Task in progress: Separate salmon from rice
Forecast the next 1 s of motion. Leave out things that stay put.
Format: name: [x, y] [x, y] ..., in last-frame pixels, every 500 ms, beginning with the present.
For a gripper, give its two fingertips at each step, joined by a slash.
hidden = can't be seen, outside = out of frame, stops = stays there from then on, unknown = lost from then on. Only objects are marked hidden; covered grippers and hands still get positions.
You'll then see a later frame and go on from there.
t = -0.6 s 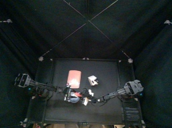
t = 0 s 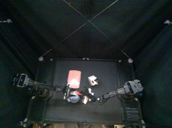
white rice block: [74, 94] [73, 92] [71, 91]
robot's left gripper: [77, 91]/[76, 96] [73, 89]/[72, 95] [70, 88]/[69, 93]

